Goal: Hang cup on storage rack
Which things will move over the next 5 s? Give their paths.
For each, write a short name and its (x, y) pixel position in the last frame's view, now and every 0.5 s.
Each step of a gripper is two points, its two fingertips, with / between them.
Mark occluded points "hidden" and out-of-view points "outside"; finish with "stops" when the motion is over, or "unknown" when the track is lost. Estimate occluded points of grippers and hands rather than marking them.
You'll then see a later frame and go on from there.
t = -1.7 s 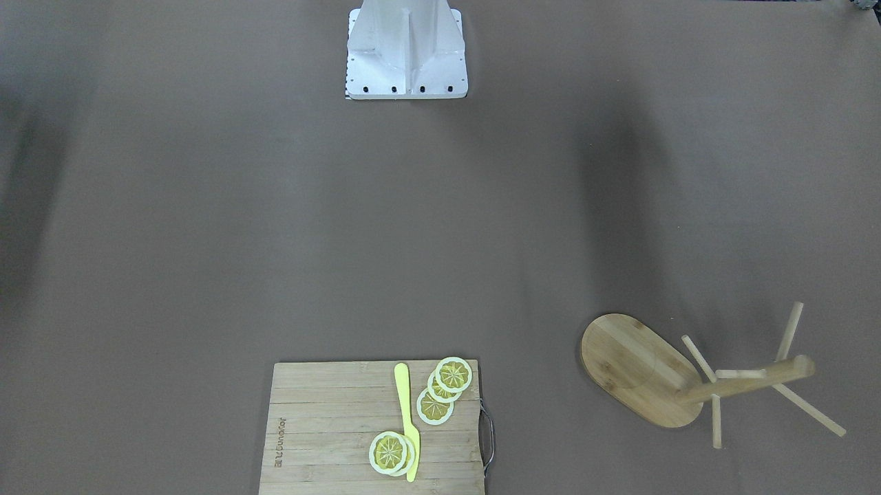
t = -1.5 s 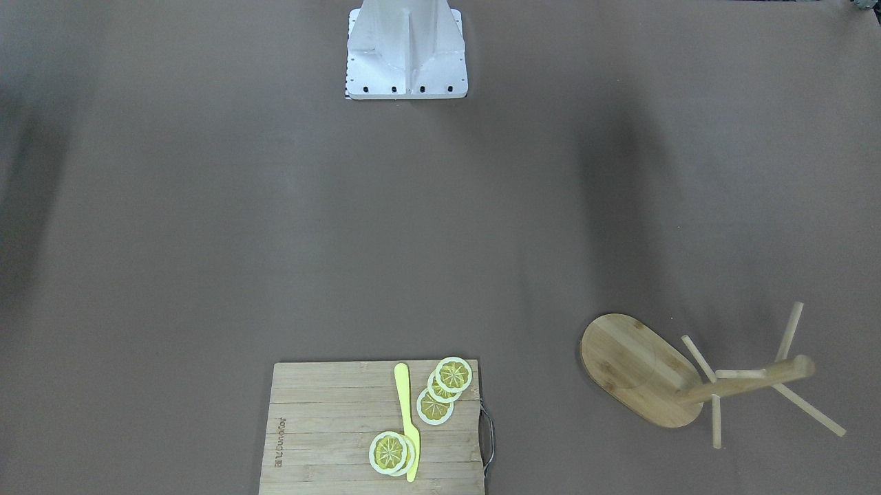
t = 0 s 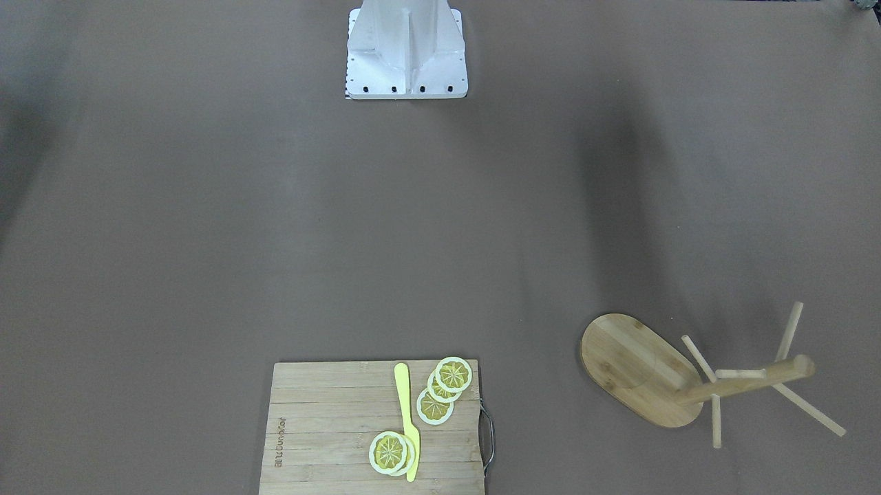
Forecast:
blue mug: hidden hidden hidden hidden hidden hidden hidden (15, 287) (119, 250) (249, 203) (329, 175)
robot's right gripper: outside outside outside outside outside outside outside outside (67, 254)/(65, 254) (209, 197)/(206, 198) (323, 164)/(321, 163)

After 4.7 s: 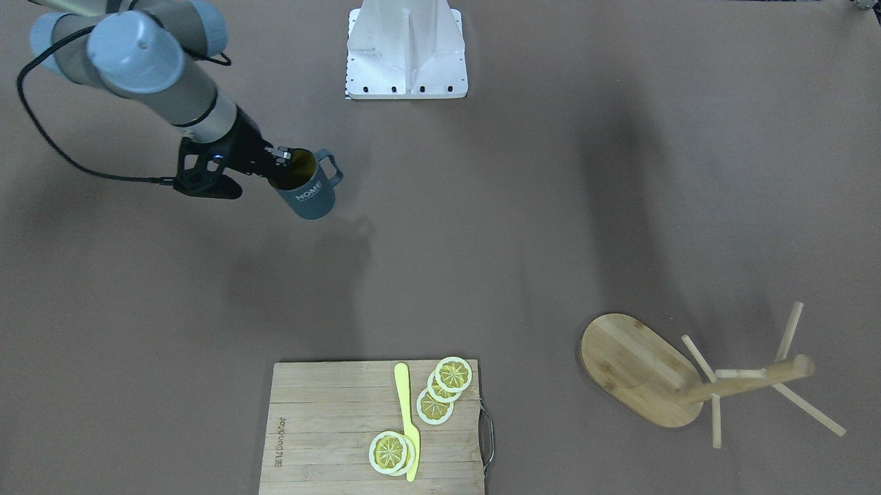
blue mug: (304, 183) (347, 169) (381, 167) (404, 172) stops
robot's left gripper: outside outside outside outside outside outside outside/(837, 143) (799, 161)/(756, 119) (680, 180)/(643, 135) (595, 178)/(564, 135) (527, 165)/(496, 126)
robot's right gripper: (268, 182)/(266, 182) (340, 156)/(338, 156) (375, 162)/(372, 161) (380, 164)/(378, 163) (380, 164)/(377, 163) (393, 164)/(369, 158) (375, 173)/(329, 160) (302, 194)/(255, 182) (240, 213)/(191, 201) (157, 227)/(102, 219) (87, 232)/(27, 227)

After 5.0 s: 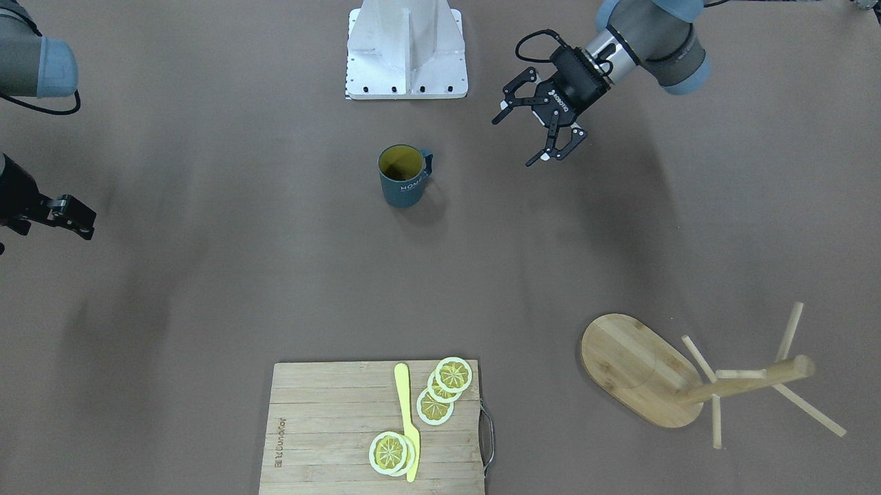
blue mug: (405, 176) (405, 176) (405, 176) (405, 176) (405, 176) (405, 176) (405, 176) (404, 175) (403, 172) (402, 168) (439, 201)
robot's left gripper: (529, 165)/(498, 126) (481, 154)/(450, 119) (461, 160)/(429, 128) (449, 160)/(418, 129) (439, 163)/(413, 136) (436, 165)/(410, 139) (435, 167)/(410, 141) (434, 171)/(412, 147) (424, 164)/(416, 156) (421, 156)/(414, 149) (436, 172)/(428, 164)
robot's right gripper: (88, 232)/(29, 227) (25, 234)/outside (6, 236)/outside outside outside outside outside stops

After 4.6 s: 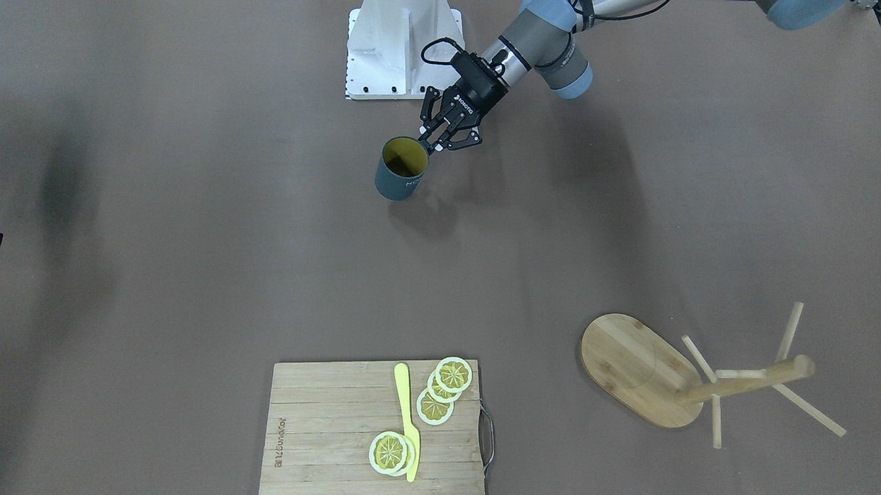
blue mug: (402, 168) (445, 207) (488, 246) (531, 275) (573, 295) (615, 315) (646, 332) (665, 346) (682, 357) (692, 361) (704, 365)
robot's left gripper: (421, 156)/(414, 148) (441, 177)/(434, 169) (494, 215)/(485, 206) (554, 260)/(546, 254) (583, 281)/(579, 278) (618, 285)/(619, 283) (655, 295)/(662, 295) (673, 310)/(683, 310) (680, 320)/(690, 321) (690, 324)/(703, 326) (710, 327)/(726, 331)

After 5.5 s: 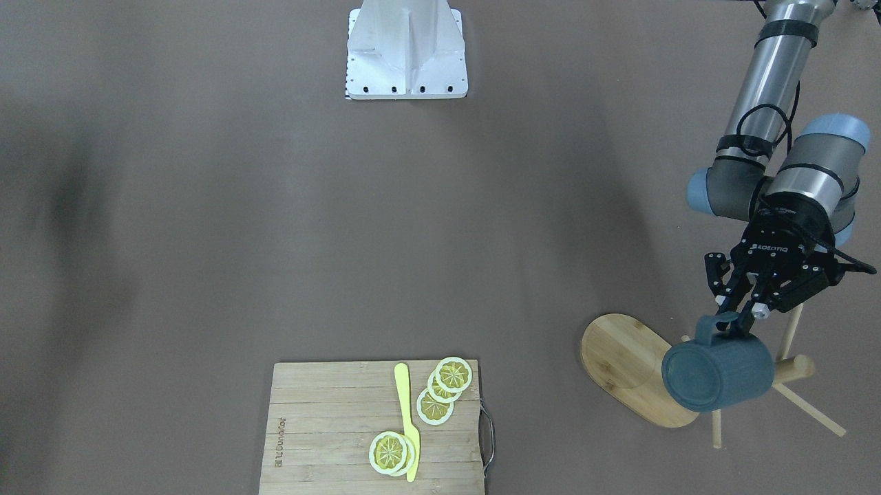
robot's left gripper: (719, 330)/(736, 334) (718, 331)/(734, 336) (719, 332)/(735, 336) (719, 332)/(735, 336) (711, 329)/(741, 337) (701, 306)/(772, 323) (723, 272)/(790, 273) (763, 254)/(802, 231) (803, 257)/(799, 223) (862, 266)/(828, 243) outside/(864, 278)

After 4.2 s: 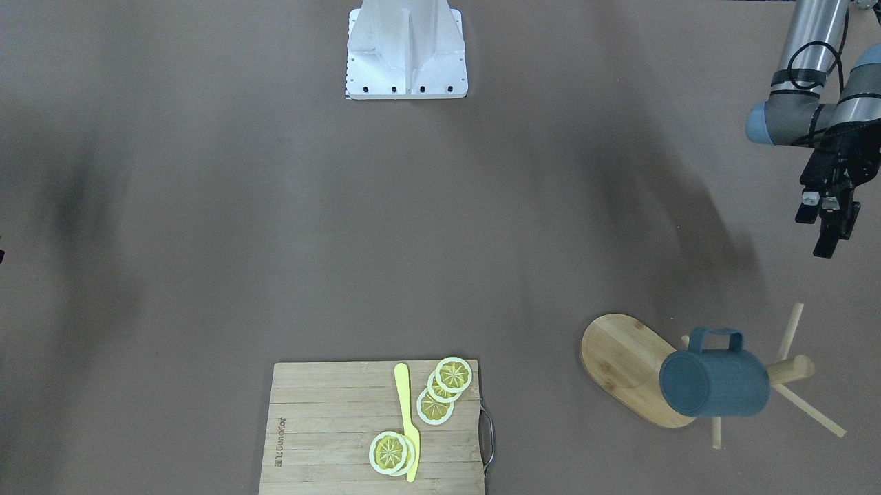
robot's left gripper: (816, 258)/(802, 226) outside/(844, 253) outside/(867, 289) outside/(879, 304) outside outside outside/(870, 210) outside/(852, 184) outside/(850, 178) outside/(850, 176) outside/(858, 170)

